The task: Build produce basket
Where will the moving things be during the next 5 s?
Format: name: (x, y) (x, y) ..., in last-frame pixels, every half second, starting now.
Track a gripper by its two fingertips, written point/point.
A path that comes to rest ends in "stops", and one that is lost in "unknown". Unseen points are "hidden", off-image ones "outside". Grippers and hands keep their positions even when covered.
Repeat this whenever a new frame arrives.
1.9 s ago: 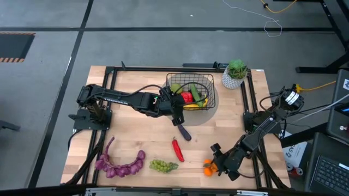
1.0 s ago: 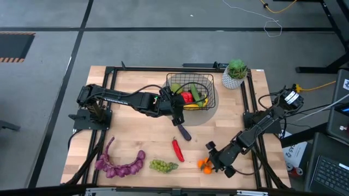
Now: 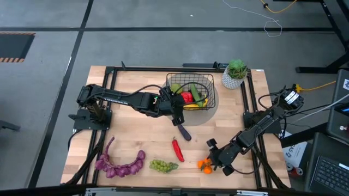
orange tangerine cluster: (205, 166) (201, 156) (197, 147) (198, 130) (202, 108) (207, 86) (204, 86) (205, 85) (202, 90) stops
robot's right gripper: (210, 165)/(207, 159) (208, 162)/(207, 160) (201, 147)/(201, 147) (199, 135)/(199, 135) (200, 109)/(200, 109) (211, 90)/(211, 90) (212, 83)/(212, 83) (210, 83)/(210, 82) (208, 85)/(211, 80) (212, 108)/(213, 103) (215, 131)/(217, 126)

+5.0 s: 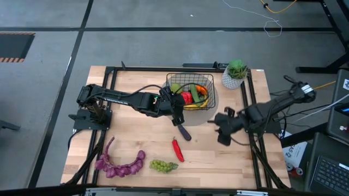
dark purple eggplant: (183, 131) (183, 131) (183, 131) hidden hidden (183, 131) (184, 132) (190, 136) (186, 135) (189, 135) (197, 136)
robot's left gripper: (179, 98)/(184, 107) (180, 98)/(184, 107) (182, 116)/(186, 125) (186, 133)/(189, 143) (186, 121)/(191, 129) (168, 120)/(174, 125) (175, 118)/(182, 124) (187, 120)/(193, 127) (174, 121)/(180, 127) (181, 130)/(186, 136) (183, 130)/(188, 137)
robot's right gripper: (215, 131)/(217, 126) (217, 144)/(217, 138) stops

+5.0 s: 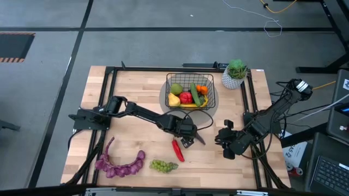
dark purple eggplant: (197, 136) (197, 135) (193, 132) (193, 132) (192, 132) (191, 135) (181, 136) (191, 91) (188, 81) (191, 82) (188, 81)
robot's left gripper: (183, 130)/(188, 137) (181, 123)/(186, 132) (175, 113)/(180, 122) (156, 107)/(164, 115) (142, 100)/(151, 105) (125, 109)/(134, 111) (132, 120)/(139, 123) (133, 118)/(140, 121) stops
robot's right gripper: (216, 144)/(216, 138) (211, 140)/(212, 134) (203, 142)/(205, 137) (201, 140)/(203, 135) (201, 139)/(202, 134) (201, 137)/(201, 136) (191, 135)/(191, 134) (203, 94)/(203, 93) (201, 84)/(201, 83) (203, 87)/(204, 84) (199, 85)/(200, 82)

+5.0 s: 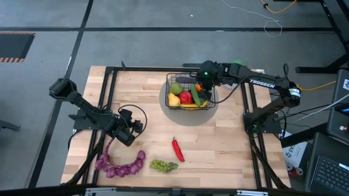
dark purple eggplant: (188, 81) (187, 86) (185, 90) stops
purple garlic string: (119, 163) (119, 163) (119, 163) (119, 163) (119, 164) (118, 165) (117, 167) (115, 171) (114, 174) stops
robot's left gripper: (133, 117)/(140, 120) (133, 117)/(140, 120) (133, 117)/(140, 120) (133, 118)/(141, 120) (147, 137)/(151, 143) (139, 158)/(142, 162) (120, 176)/(125, 179) (119, 167)/(124, 171) (114, 169)/(120, 173) (114, 167)/(120, 170) (116, 158)/(120, 163)
robot's right gripper: (199, 85)/(200, 82) (198, 85)/(200, 80) (199, 92)/(203, 85) (198, 112)/(200, 104) (207, 127)/(207, 118) (208, 129)/(208, 120) stops

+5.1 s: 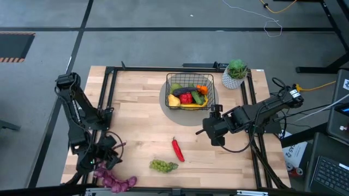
purple garlic string: (113, 175) (113, 175) (113, 175) (113, 175) (113, 175) (117, 173) (130, 158) (152, 130) (177, 100) (180, 98) (184, 96)
robot's left gripper: (120, 155)/(123, 161) (124, 150)/(127, 157) (113, 141)/(119, 147) (113, 143)/(119, 148) (111, 145)/(118, 150) (115, 148)/(116, 149) (133, 133)/(133, 133) (150, 103)/(150, 103) (168, 74)/(168, 74) (187, 61)/(187, 61) (186, 66)/(186, 66)
robot's right gripper: (208, 130)/(208, 121) (209, 130)/(209, 121) (209, 130)/(209, 121) (209, 130)/(209, 121) (210, 130)/(210, 121) (214, 128)/(214, 119) (222, 125)/(223, 116) (226, 124)/(227, 115) (237, 142)/(236, 133) (250, 148)/(249, 138) (255, 151)/(254, 141)

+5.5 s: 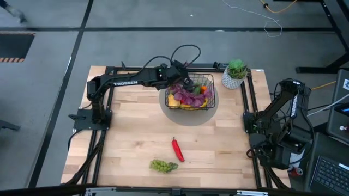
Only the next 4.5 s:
robot's left gripper: (182, 73)/(183, 74) (187, 79)/(188, 80) (187, 79)/(191, 84) (192, 63)/(198, 70) (167, 73)/(173, 79) (173, 76)/(178, 82) (172, 71)/(178, 77) (170, 82)/(176, 89) (168, 120)/(172, 128) (149, 157)/(153, 166)

